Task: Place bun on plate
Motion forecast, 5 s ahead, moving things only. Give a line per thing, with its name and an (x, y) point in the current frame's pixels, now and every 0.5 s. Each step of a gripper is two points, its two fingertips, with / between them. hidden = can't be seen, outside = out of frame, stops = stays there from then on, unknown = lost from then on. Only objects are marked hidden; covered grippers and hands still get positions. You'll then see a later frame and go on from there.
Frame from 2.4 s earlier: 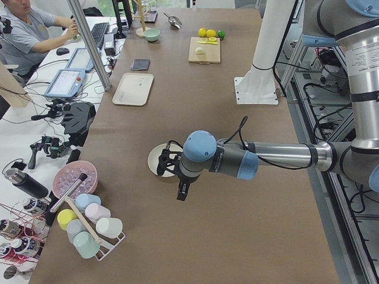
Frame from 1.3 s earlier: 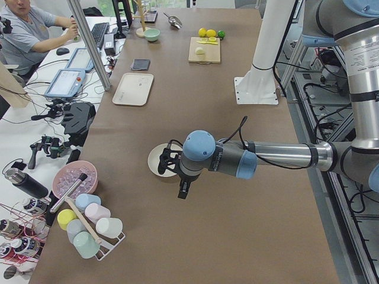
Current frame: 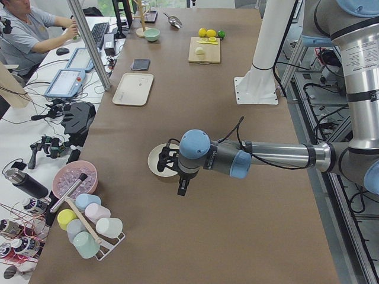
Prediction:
round cream plate: (166, 160) (166, 160) (166, 160) (166, 160) (166, 160) (166, 160) (166, 160) (167, 150) (171, 120) (177, 103) (184, 92)
robot's left gripper: (182, 190)/(187, 170) (180, 187)/(186, 168) (162, 184)/(167, 166) (157, 180)/(161, 164) (160, 181)/(164, 167) (162, 180)/(164, 172) (163, 181)/(165, 173) (164, 174)/(164, 173) (166, 139)/(166, 138) (180, 105)/(180, 105) (190, 93)/(190, 92)
robot's right gripper: (194, 3)/outside (194, 4)/outside (194, 5)/(193, 1) (194, 6)/(193, 2) (195, 7)/(193, 3) (195, 8)/(193, 4) (195, 8)/(193, 4) (194, 8)/(193, 4) (188, 8)/(186, 4) (189, 17)/(187, 13) (194, 32)/(192, 27)

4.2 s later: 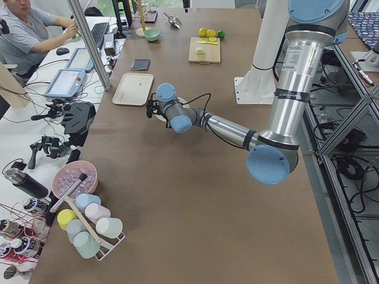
round cream plate: (172, 110) (179, 99) (186, 88) (189, 83) (189, 84) (189, 84) stops
robot's left gripper: (170, 125)/(171, 124) (184, 98)/(184, 97) (191, 93)/(191, 92) (191, 94)/(191, 93) (191, 94)/(191, 94) (191, 94)/(191, 94) (190, 96)/(190, 92) (187, 96)/(187, 87) (183, 109)/(184, 100) (179, 121)/(182, 112) (179, 123)/(181, 114)
robot's right gripper: (186, 10)/(185, 6) (190, 21)/(189, 16) (195, 38)/(194, 32) (198, 46)/(196, 40) (198, 50)/(197, 44) (200, 52)/(198, 46) (200, 52)/(198, 48) (197, 52)/(196, 51) (192, 61)/(192, 60) (191, 76)/(191, 75) (188, 86)/(188, 84)

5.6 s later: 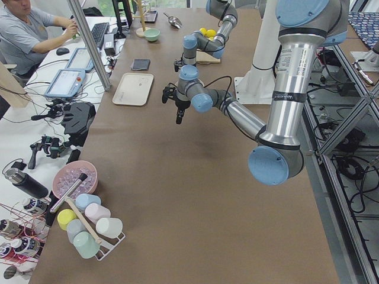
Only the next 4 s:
robot's left gripper: (178, 124)/(181, 114) (178, 124)/(181, 114) (179, 132)/(181, 121) (175, 162)/(180, 149) (181, 187)/(187, 170) (181, 188)/(187, 170) (180, 187)/(185, 168) (177, 191)/(181, 172) (175, 194)/(180, 174)
robot's right gripper: (188, 87)/(188, 85) (186, 86)/(186, 79) (185, 65)/(184, 59) (182, 38)/(180, 33) (187, 18)/(184, 13) (190, 9)/(187, 4) (191, 8)/(188, 3) stops

